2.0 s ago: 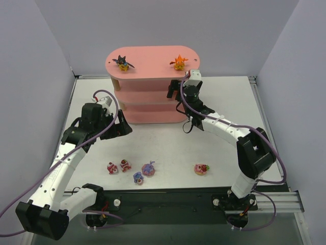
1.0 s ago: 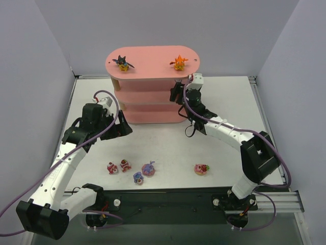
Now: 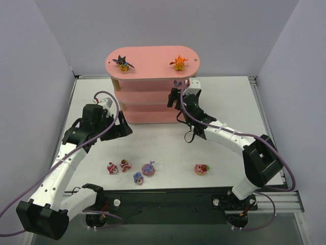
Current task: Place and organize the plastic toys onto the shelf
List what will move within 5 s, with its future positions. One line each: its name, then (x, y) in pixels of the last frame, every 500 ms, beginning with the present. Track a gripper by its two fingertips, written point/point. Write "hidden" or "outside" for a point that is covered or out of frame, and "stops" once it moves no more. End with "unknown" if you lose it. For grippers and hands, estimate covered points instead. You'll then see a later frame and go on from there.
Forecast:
robot's right gripper: (169, 95)/(183, 95) (170, 96)/(185, 96) (171, 99)/(187, 99) (170, 103)/(185, 102) (172, 101)/(185, 100) (172, 99)/(186, 99) (173, 105)/(187, 104) (169, 118)/(183, 115) (151, 166)/(159, 156) (147, 175)/(154, 166) (146, 168)/(151, 163)

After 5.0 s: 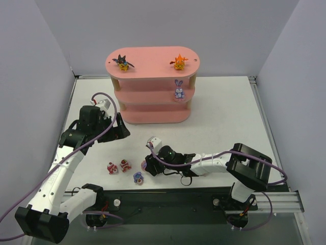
round purple bunny toy in pink donut: (148, 165) (149, 143) (154, 118) hidden hidden hidden hidden (155, 95) stops
robot's left gripper: (113, 137)/(130, 133) (113, 137)/(129, 133) (111, 137)/(128, 134) (111, 139)/(127, 135) (110, 139)/(127, 136) (110, 140)/(127, 136) (110, 140)/(126, 136) (110, 140)/(126, 136) (109, 140)/(126, 136) (107, 141)/(124, 138) (107, 144)/(124, 141)
robot's right gripper: (146, 168)/(151, 164) (148, 158)/(153, 154) (150, 114)/(157, 113) (151, 102)/(158, 101) (152, 100)/(159, 99) (150, 97)/(157, 96) (148, 98)/(158, 97) (147, 95)/(161, 93) (142, 148)/(151, 138) (133, 190)/(141, 177) (133, 184)/(142, 176)

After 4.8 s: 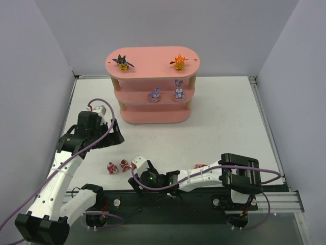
orange dragon toy: (179, 63) (179, 63) (179, 63) (179, 63) (179, 63) (179, 63) (179, 63) (179, 63) (179, 63) (180, 82) (159, 145)
robot's left gripper: (106, 143)/(124, 140) (109, 144)/(126, 141) (106, 144)/(124, 140) (100, 144)/(116, 134) (109, 147)/(120, 134) stops
robot's right gripper: (133, 187)/(143, 177) (130, 181)/(138, 175) (134, 177)/(139, 173) (131, 128)/(138, 126) (131, 97)/(138, 95) (127, 99)/(133, 97) (123, 95)/(129, 93) (123, 94)/(131, 92) (122, 95)/(133, 92) (119, 99)/(132, 95) (122, 100)/(135, 96)

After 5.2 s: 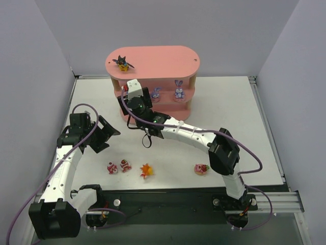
orange dragon toy: (147, 171) (133, 189) (136, 190) (134, 190) (132, 190) (130, 189) (150, 163) (157, 144) (157, 143) (159, 139) (162, 127)
robot's left gripper: (109, 145)/(120, 133) (109, 147)/(120, 135) (110, 148)/(122, 136) (112, 149)/(124, 137) (111, 149)/(123, 137) (111, 149)/(123, 138) (122, 146)/(134, 138) (147, 135)/(155, 132) (155, 135)/(158, 134) (157, 133)/(158, 133) (160, 123)/(160, 121)
robot's right gripper: (125, 101)/(138, 96) (142, 130)/(154, 122) (139, 184)/(146, 174) (136, 195)/(141, 188) (133, 198)/(139, 191) (132, 194)/(136, 190) (150, 171)/(155, 169) (156, 150)/(162, 148) (156, 150)/(162, 148) (152, 148)/(166, 142) (156, 130)/(170, 124)

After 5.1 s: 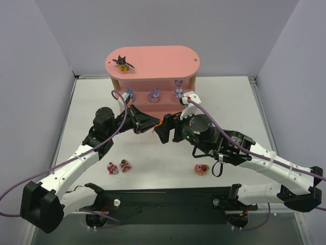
orange dragon toy: (162, 125) (161, 119) (172, 95) (183, 68) (181, 64) hidden hidden hidden (181, 55) (179, 81) (170, 112)
robot's left gripper: (160, 121)/(160, 120) (159, 119)/(159, 117) (138, 115)/(144, 106) (126, 134)/(138, 127) (124, 137)/(137, 130) (123, 138)/(136, 130) (123, 138)/(136, 130) (122, 138)/(135, 131) (122, 139)/(135, 131) (125, 139)/(137, 131) (140, 122)/(144, 116)
robot's right gripper: (155, 128)/(169, 122) (154, 123)/(161, 120) (168, 99)/(176, 97) (178, 65)/(186, 65) (176, 64)/(183, 63) (172, 61)/(181, 60) (169, 66)/(183, 64) (173, 66)/(180, 65) (175, 60)/(183, 60) (173, 76)/(180, 76) (167, 130)/(170, 124)

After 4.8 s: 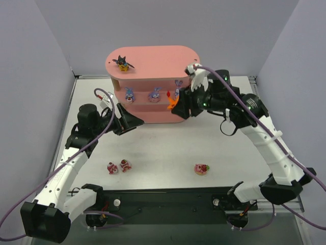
orange dragon toy: (175, 102) (160, 135) (160, 134) (159, 133) (162, 123) (162, 111) (160, 106) (167, 92) (170, 70) (171, 61) (172, 64)
robot's left gripper: (136, 126)/(144, 121) (149, 118)/(148, 116) (153, 124)/(156, 124) (154, 124)/(155, 124) (155, 119)/(156, 119) (155, 109)/(155, 108) (154, 106)/(154, 105) (146, 114)/(148, 105) (133, 129)/(144, 123) (133, 137)/(145, 132) (133, 139)/(146, 134)
robot's right gripper: (171, 110)/(176, 106) (161, 144)/(164, 137) (159, 140)/(162, 133) (159, 139)/(162, 133) (155, 136)/(165, 124) (159, 119)/(168, 107) (152, 106)/(158, 100) (158, 95)/(165, 91) (166, 67)/(174, 65) (165, 59)/(173, 57) (167, 62)/(175, 60)

